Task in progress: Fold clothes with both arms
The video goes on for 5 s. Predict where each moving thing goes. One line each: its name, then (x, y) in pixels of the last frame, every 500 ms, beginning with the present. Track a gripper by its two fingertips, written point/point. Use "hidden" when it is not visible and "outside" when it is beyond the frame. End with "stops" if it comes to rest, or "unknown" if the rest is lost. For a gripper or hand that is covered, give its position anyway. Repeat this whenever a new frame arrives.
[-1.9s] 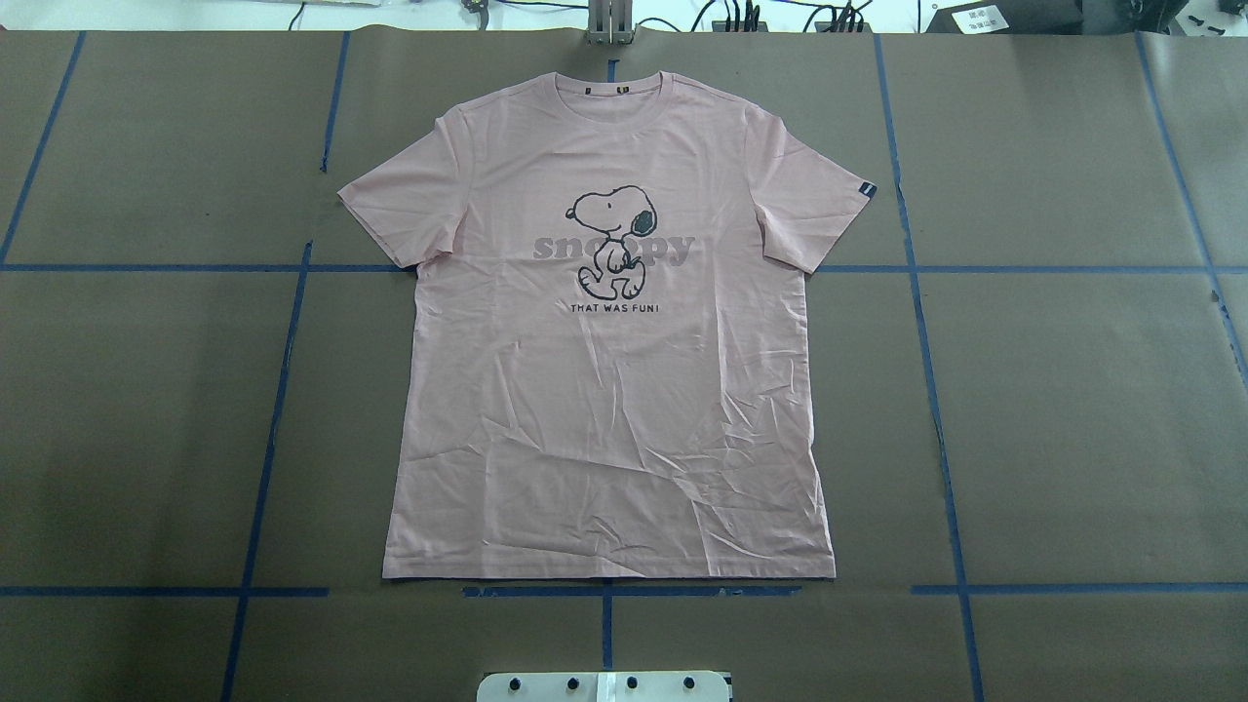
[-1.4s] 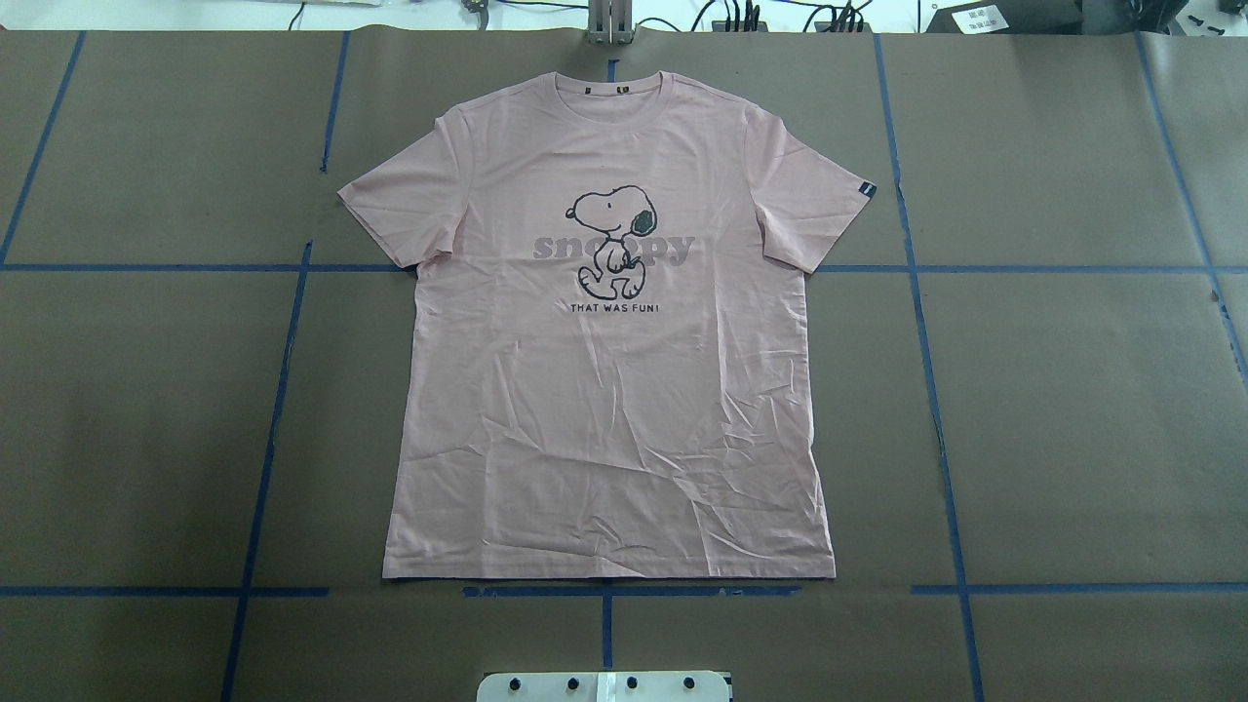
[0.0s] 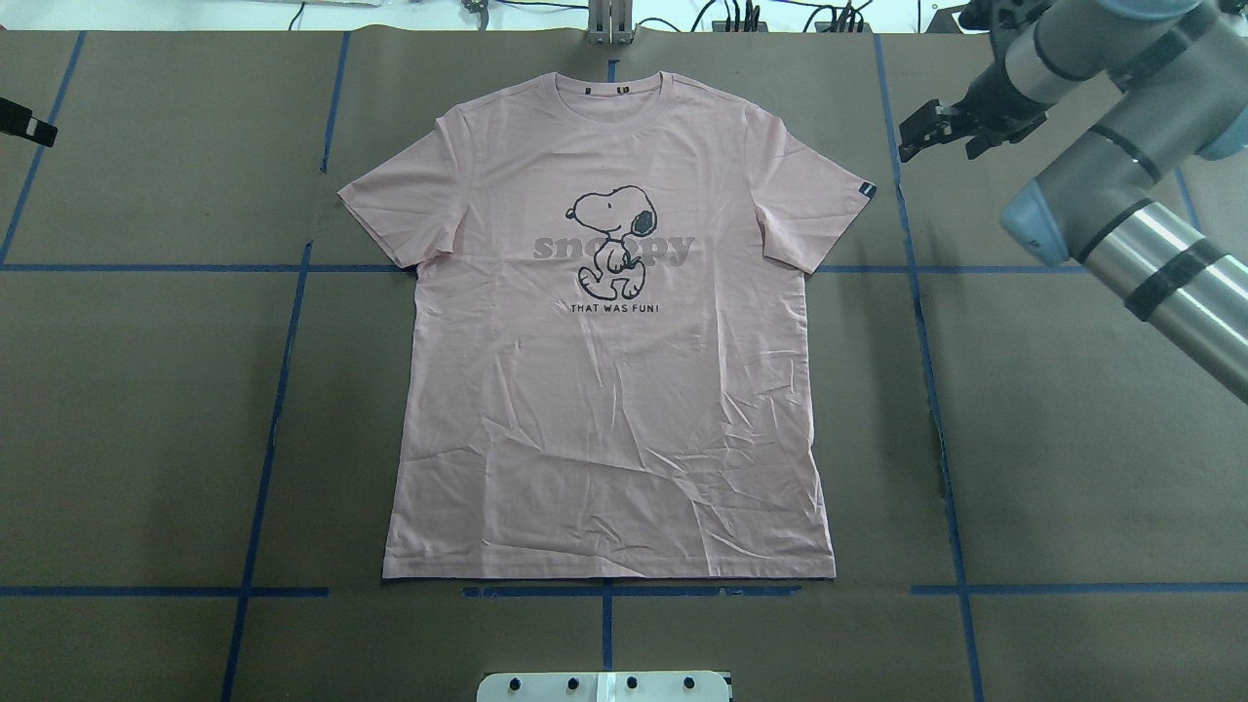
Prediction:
robot's left gripper: outside/(50, 137) outside/(55, 130) outside/(57, 128) outside/(57, 128) outside/(56, 129) outside/(56, 129) outside/(56, 130) outside/(55, 131) outside/(55, 129) (3, 103)/(70, 123) (155, 128)/(224, 134)
robot's right gripper: (902, 157)/(964, 153) (852, 177)/(912, 171) (849, 190)/(904, 184) (847, 193)/(897, 188) (850, 194)/(882, 190) (848, 179)/(849, 179) (791, 164)/(792, 164) (710, 164)/(712, 163) (691, 153)/(694, 153) (667, 159)/(707, 154) (685, 173)/(753, 170)

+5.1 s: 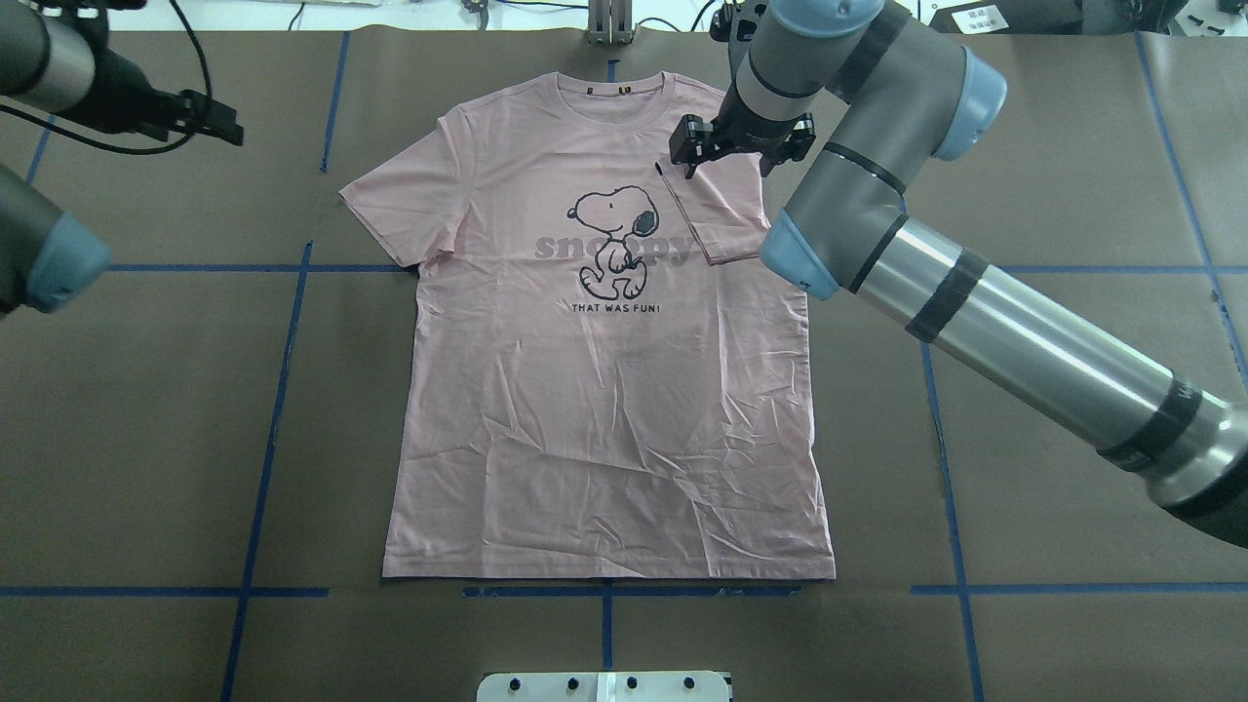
robot's left gripper: (174, 133)/(243, 138) (290, 168)/(356, 167) (317, 192)/(373, 191) (332, 197)/(381, 197) (333, 197)/(377, 197) (350, 189)/(360, 189) (363, 180)/(364, 180) (413, 152)/(414, 152) (529, 184)/(529, 183) (553, 186)/(554, 186) (553, 181)/(571, 174)
robot's right gripper: (693, 173)/(762, 171) (804, 166)/(878, 171) (831, 165)/(905, 169) (832, 165)/(907, 169) (833, 166)/(908, 170) (836, 169)/(910, 173) (841, 176)/(915, 180) (846, 181)/(919, 185) stops

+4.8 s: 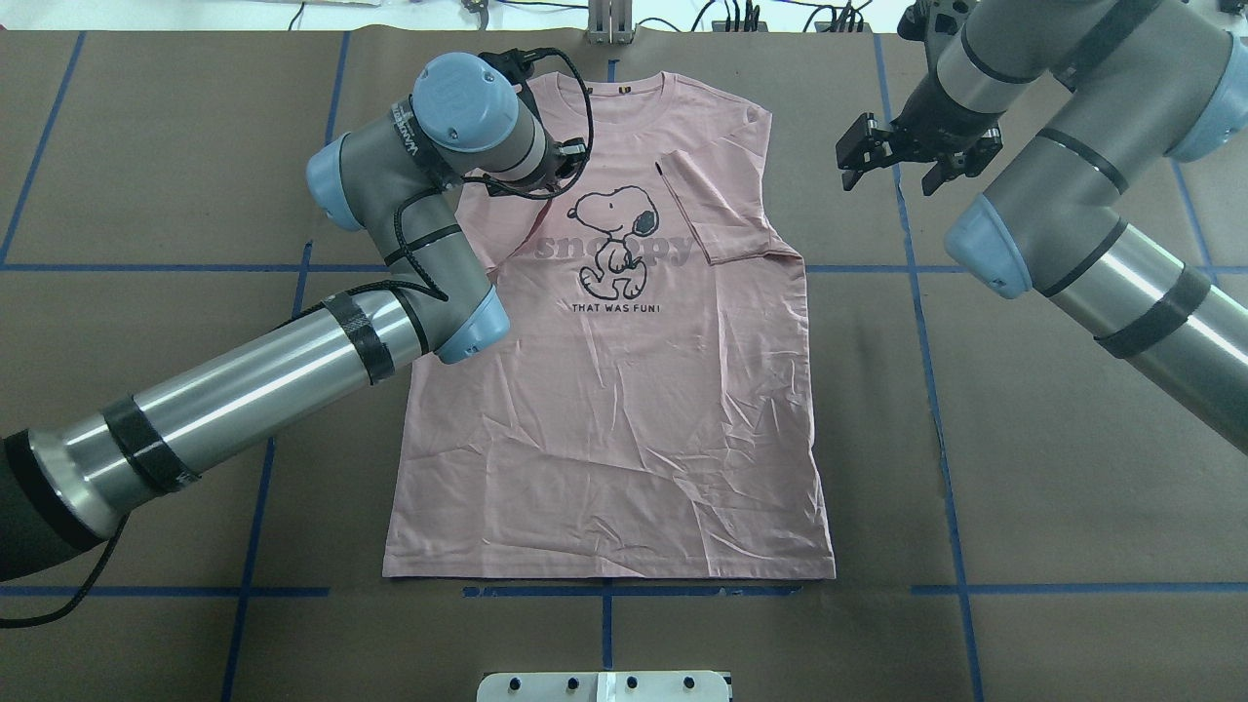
robot's left gripper: (553, 183)/(555, 183) (545, 192)/(592, 175) (460, 254)/(525, 237) (363, 304)/(432, 288) (305, 319)/(385, 300) (303, 320)/(384, 302) (305, 320)/(386, 301) stops
robot's right gripper: (847, 186)/(920, 189) (847, 188)/(920, 193) (839, 247)/(915, 258) (795, 387)/(875, 400) (798, 511)/(876, 521) (796, 538)/(873, 546) (788, 544)/(864, 551) (789, 545)/(863, 552) (805, 550)/(844, 554) (821, 554)/(827, 555) (824, 555)/(824, 555)

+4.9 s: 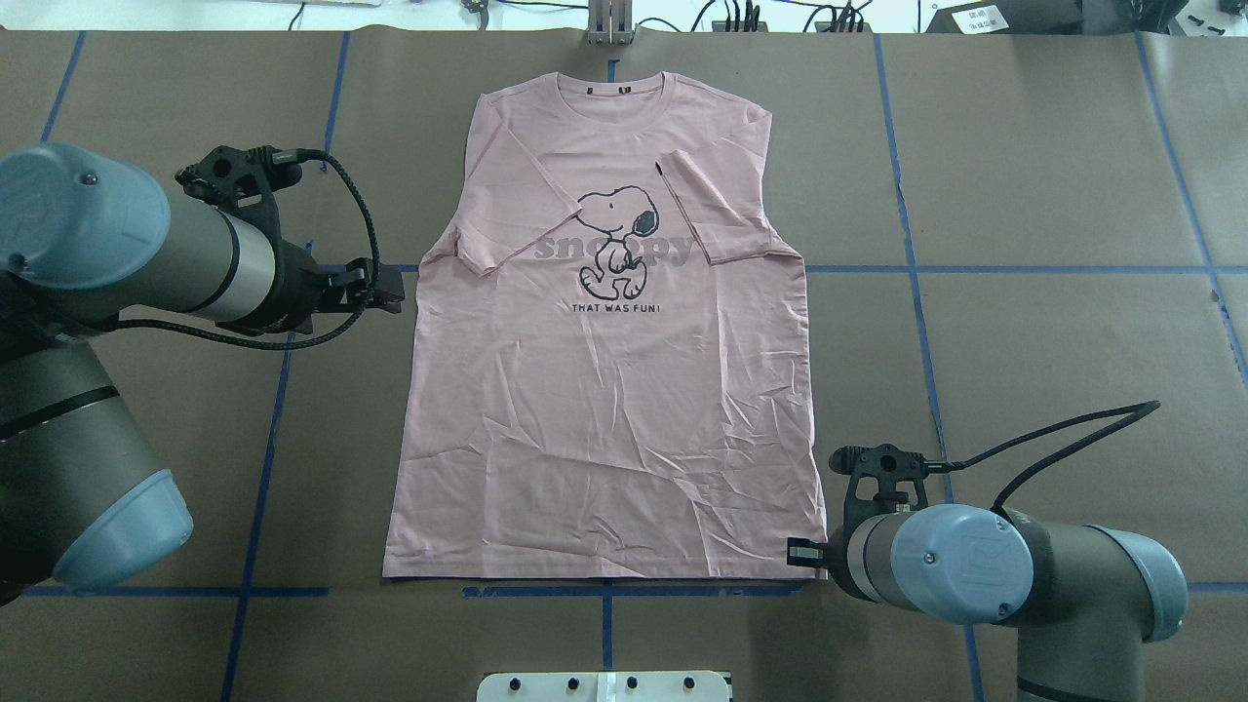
robot's left gripper: (314, 321)/(394, 304) (318, 329)/(398, 311) (354, 439)/(431, 416) (368, 547)/(443, 518) (367, 563)/(442, 536) (361, 563)/(433, 538) (364, 562)/(431, 538) (367, 562)/(430, 539) (383, 557)/(421, 544) (398, 553)/(410, 549) (404, 552)/(406, 552)
robot's right gripper: (824, 555)/(824, 555) (817, 547)/(817, 547) (815, 531)/(815, 531) (814, 524)/(814, 524) (812, 523)/(812, 523) (812, 522)/(812, 522) (813, 519)/(813, 519) (814, 518)/(814, 518) stops

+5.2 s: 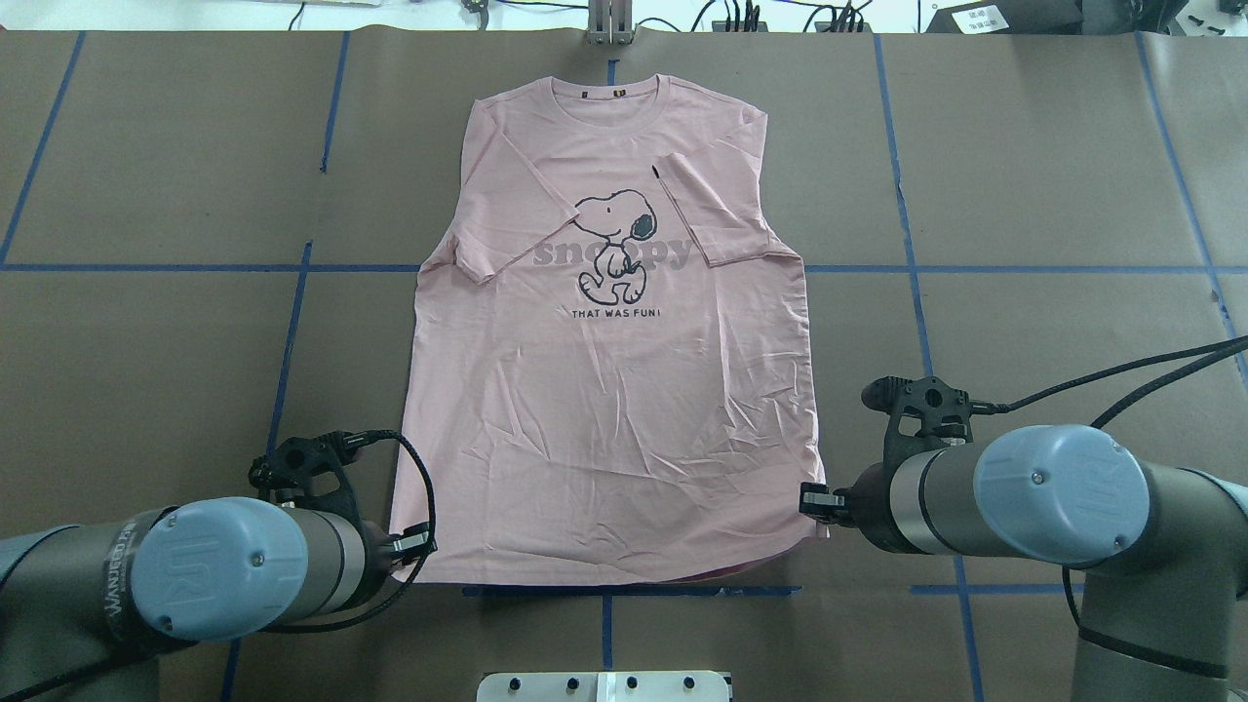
pink Snoopy T-shirt: (610, 341) (608, 392) (612, 438) (614, 397) (612, 350) (608, 324) (606, 302) stops
robot's left gripper: (398, 557)/(399, 556) (386, 588)/(388, 588) (367, 647)/(370, 646) (373, 541)/(375, 541) (374, 389)/(376, 388) (384, 289)/(385, 288) (393, 220)/(395, 220) (396, 215)/(398, 215) (406, 209)/(407, 209) (411, 206)/(414, 205) (387, 205)/(447, 196)
robot's right gripper: (824, 512)/(824, 512) (853, 576)/(853, 576) (892, 665)/(892, 665) (855, 522)/(855, 522) (812, 355)/(812, 355) (803, 229)/(803, 229) (787, 159)/(787, 159) (793, 151)/(793, 151) (789, 152)/(789, 152) (779, 162)/(781, 163) (752, 183)/(798, 191)

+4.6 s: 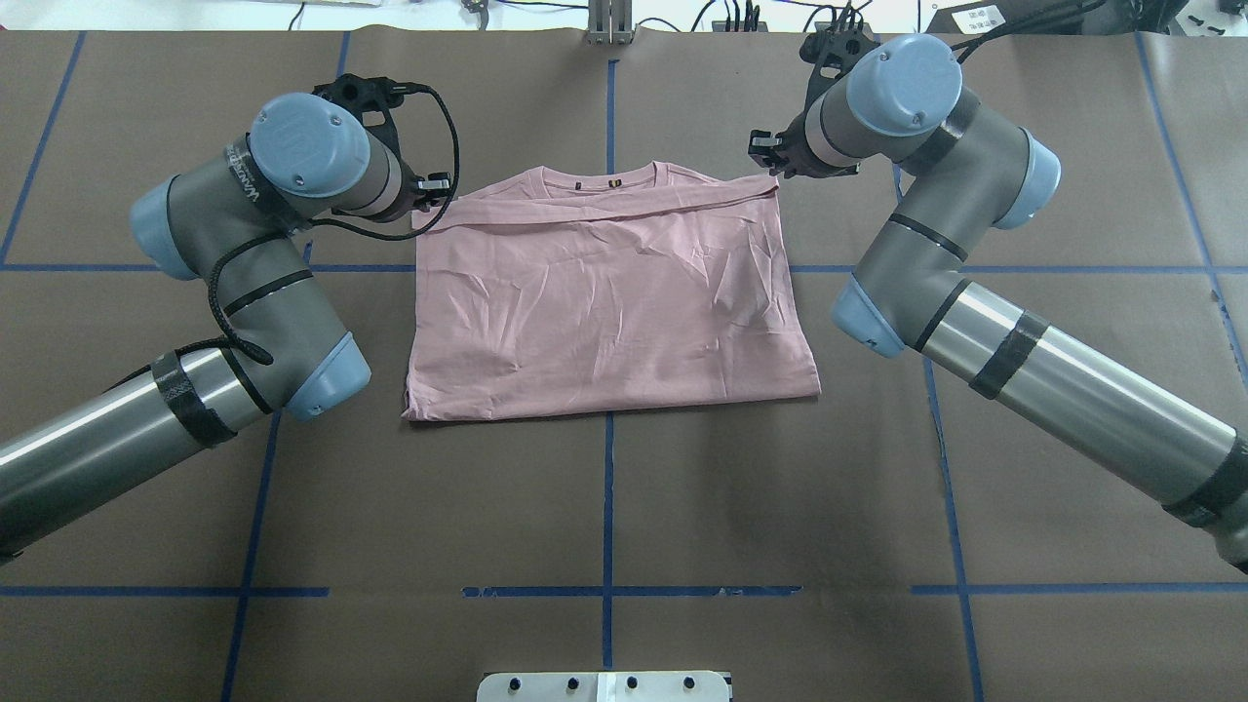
pink Snoopy T-shirt: (608, 296) (608, 296) (608, 296) (608, 296) (608, 296) (608, 296) (608, 296) (608, 296) (613, 300) (679, 348) (718, 404)
robot's left gripper: (405, 206)/(420, 204) (388, 202)/(457, 192) (406, 208)/(476, 194) (413, 215)/(483, 200) (414, 216)/(484, 200) (413, 215)/(484, 200) (414, 215)/(484, 199) (415, 214)/(485, 199) (416, 213)/(487, 197) (419, 211)/(491, 195) (422, 217)/(496, 201)
robot's right gripper: (774, 169)/(785, 171) (757, 194)/(813, 204) (794, 286)/(863, 298) (770, 352)/(839, 360) (772, 363)/(840, 369) (773, 367)/(836, 372) (770, 377)/(824, 381) (785, 387)/(803, 389) (802, 389)/(804, 389) (876, 454)/(879, 455) (916, 608)/(918, 608)

